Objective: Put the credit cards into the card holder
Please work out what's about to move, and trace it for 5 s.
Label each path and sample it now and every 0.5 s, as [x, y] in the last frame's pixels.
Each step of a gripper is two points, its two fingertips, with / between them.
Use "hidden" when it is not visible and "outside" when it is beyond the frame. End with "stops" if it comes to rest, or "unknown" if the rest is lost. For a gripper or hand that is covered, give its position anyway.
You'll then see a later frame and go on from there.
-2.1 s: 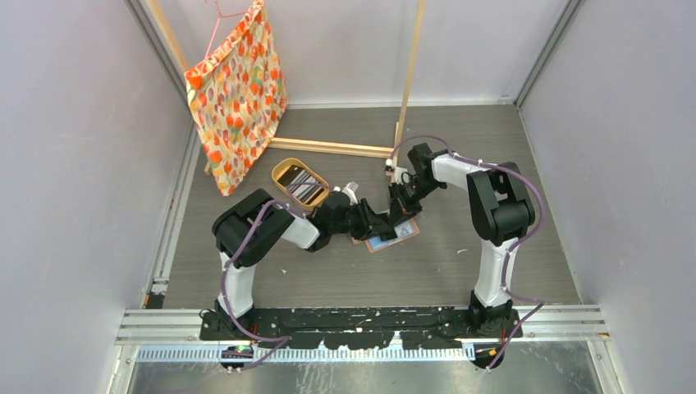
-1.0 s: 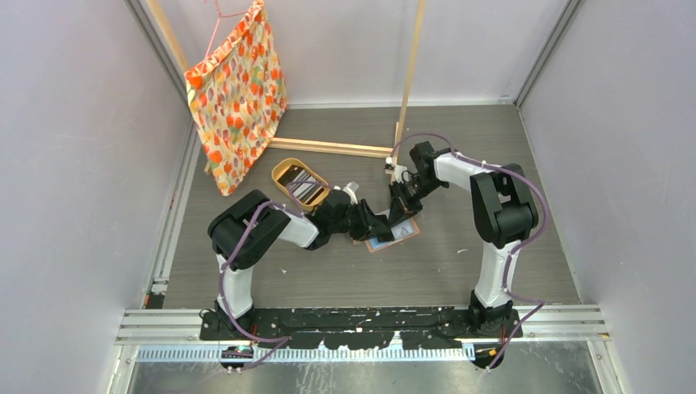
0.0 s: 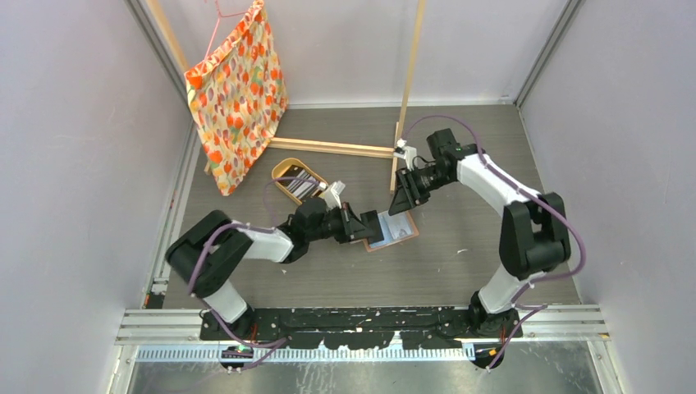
robot's right gripper: [390, 213]/[395, 211] [386, 210]/[389, 207] [381, 216]/[381, 216] [381, 218]/[381, 218] [381, 219]/[382, 218] [403, 203]/[420, 199] [409, 213]/[421, 212] [410, 213]/[418, 212] [405, 218]/[412, 217] stops

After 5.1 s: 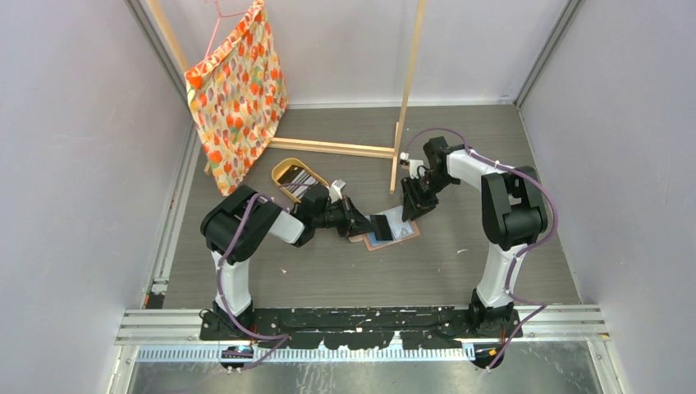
black credit card: [382, 227] [379, 230] [381, 232] [370, 222] [348, 228] [338, 242] [350, 250] [368, 255] [387, 260] [395, 264] [393, 263]
brown card holder with blue sleeves: [389, 229] [389, 229] [389, 229] [389, 229] [389, 229] [389, 229] [392, 234] [395, 244] [399, 253] stops
robot's left gripper: [376, 229]/[377, 228] [375, 231]/[375, 231] [375, 234]/[375, 234] [369, 233]/[369, 232] [339, 235]/[339, 235] [330, 245]/[331, 246] [340, 251]/[341, 251] [362, 269]/[362, 269] [391, 260]/[392, 260] stops
robot's right gripper: [404, 220]/[410, 219] [403, 220]/[410, 219] [403, 221]/[410, 220] [402, 205]/[418, 198] [387, 224]/[391, 204] [385, 229]/[386, 209] [392, 240]/[391, 224] [399, 240]/[402, 219] [415, 230]/[422, 221] [417, 234]/[424, 226] [416, 234]/[423, 227]

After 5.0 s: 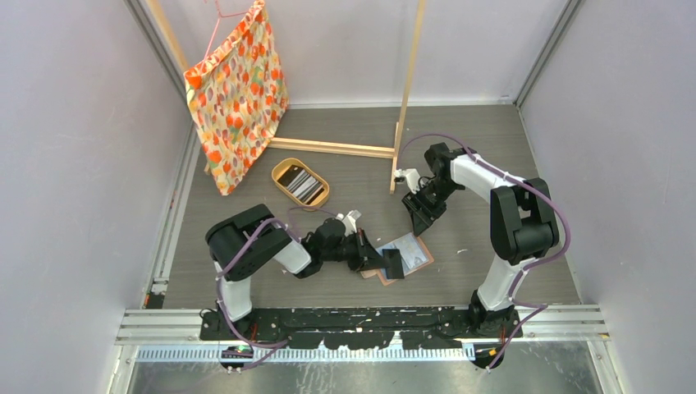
black credit card: [393, 263] [393, 262] [393, 261] [393, 258] [394, 256] [395, 254] [396, 253] [400, 253] [404, 253] stops
robot's left gripper: [388, 264]/[388, 263] [387, 263]/[388, 262] [387, 261]/[387, 261] [389, 259]/[389, 258] [389, 255]/[389, 255] [391, 253]/[391, 253] [391, 254]/[391, 254] [395, 255]/[395, 255] [401, 255]/[402, 255] stops
robot's right gripper: [416, 234]/[423, 227] [415, 235]/[423, 227] [413, 237]/[419, 230] [413, 239]/[419, 232] [413, 241]/[418, 234] [413, 241]/[418, 236] stops

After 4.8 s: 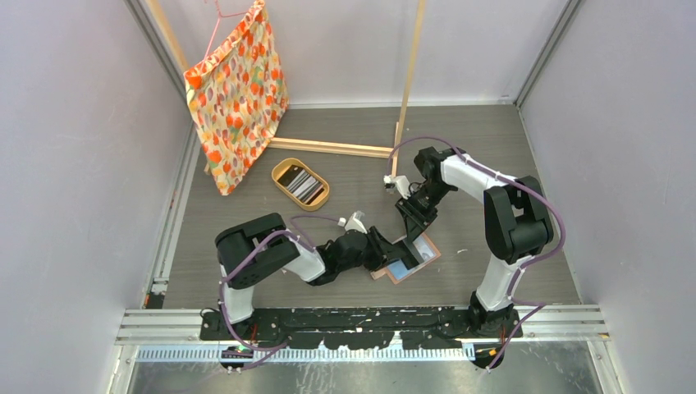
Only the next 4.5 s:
robot's left gripper: [399, 258]/[404, 253] [405, 257]/[409, 255] [387, 252]/[394, 251] [346, 265]/[367, 265] [368, 275]/[381, 271] [379, 277]/[379, 277] [372, 269]/[372, 268] [371, 270]/[372, 270] [367, 274]/[367, 274] [365, 270]/[365, 270]
robot's right gripper: [409, 241]/[413, 237] [410, 240]/[413, 236] [413, 238]/[413, 238] [400, 264]/[400, 264] [400, 266]/[400, 266] [401, 264]/[401, 264] [407, 256]/[407, 256] [393, 256]/[393, 255] [396, 253]/[397, 252] [399, 247]/[399, 245]

